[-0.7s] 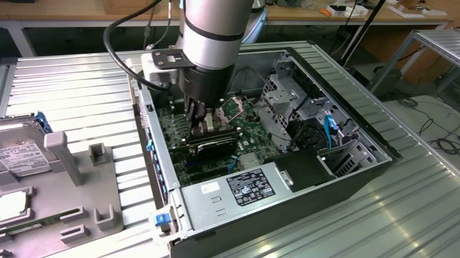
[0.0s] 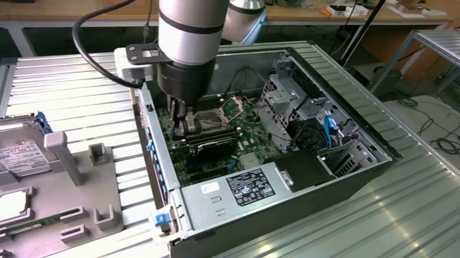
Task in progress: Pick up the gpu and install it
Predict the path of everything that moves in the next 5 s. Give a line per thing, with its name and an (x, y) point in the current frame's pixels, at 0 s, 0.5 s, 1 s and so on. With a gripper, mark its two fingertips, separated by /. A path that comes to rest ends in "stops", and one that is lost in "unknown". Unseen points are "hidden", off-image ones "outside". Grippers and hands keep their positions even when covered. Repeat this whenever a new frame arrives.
robot gripper: (179, 138)/(189, 134) (173, 138)/(183, 134) (169, 139)/(179, 136) (169, 142)/(178, 138) (169, 142)/(178, 139) (170, 141)/(179, 137) (172, 137)/(180, 133) (187, 132)/(197, 128) (202, 128)/(213, 124) (215, 125)/(227, 121) (229, 122)/(241, 118)

